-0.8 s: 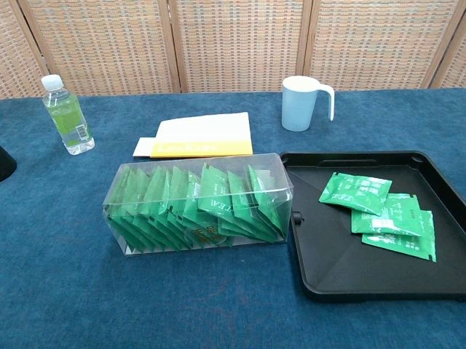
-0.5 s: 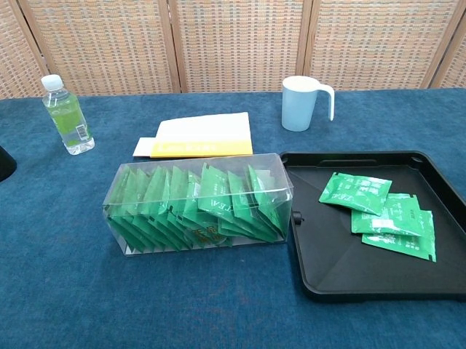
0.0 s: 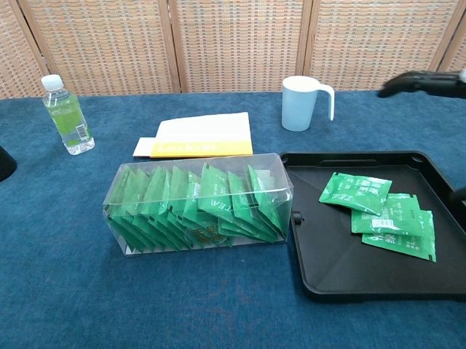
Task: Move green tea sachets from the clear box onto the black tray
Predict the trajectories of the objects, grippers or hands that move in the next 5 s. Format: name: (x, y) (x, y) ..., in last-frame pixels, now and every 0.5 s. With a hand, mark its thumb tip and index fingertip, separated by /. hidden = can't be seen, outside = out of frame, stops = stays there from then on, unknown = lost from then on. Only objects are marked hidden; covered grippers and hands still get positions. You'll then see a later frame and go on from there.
clear hinged box lid: (199, 178) (199, 178) (199, 178) (198, 174) (196, 159) (194, 132) (196, 134) stops
five-fingered robot hand: (450, 197)/(379, 95) (268, 202)/(215, 132) (224, 207)/(183, 145) (222, 196)/(193, 155) (216, 169)/(197, 146) (218, 109)/(207, 89) (219, 108)/(198, 70) (233, 140)/(194, 95) (253, 179)/(207, 144) (262, 193)/(221, 166) (266, 192)/(235, 174)

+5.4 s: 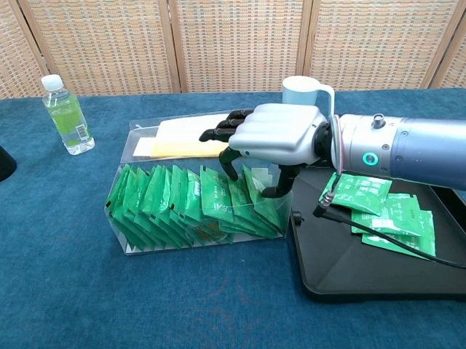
clear hinged box lid: (199, 135) (197, 135) (199, 135) (206, 135) stops
green tea sachet: (245, 202) (242, 202) (250, 199) (257, 202) (252, 200) (234, 174) (231, 134) (302, 125) (380, 156) (381, 214) (356, 249)
green tea sachet: (261, 201) (256, 201) (261, 198) (266, 199) (260, 199) (240, 181) (235, 145) (305, 137) (384, 164) (396, 213) (386, 241)
green tea sachet: (264, 198) (261, 199) (266, 196) (271, 197) (265, 196) (246, 177) (242, 141) (314, 133) (394, 161) (421, 219) (435, 263)
green tea sachet: (218, 195) (216, 195) (221, 196) (229, 195) (228, 189) (187, 185) (159, 184) stops
green tea sachet: (356, 193) (356, 193) (356, 193) (357, 193) (358, 193) (358, 193) (358, 193) (358, 193) (358, 193) (351, 192) (341, 189)
five-fingered robot hand: (262, 193)/(235, 180) (260, 199)/(221, 177) (264, 192)/(233, 176) (266, 188)/(246, 179) (263, 186)/(252, 179) (260, 170)/(251, 162) (267, 132)/(257, 123) (344, 121)/(330, 112) (428, 145)/(402, 129) (446, 167)/(408, 142) outside

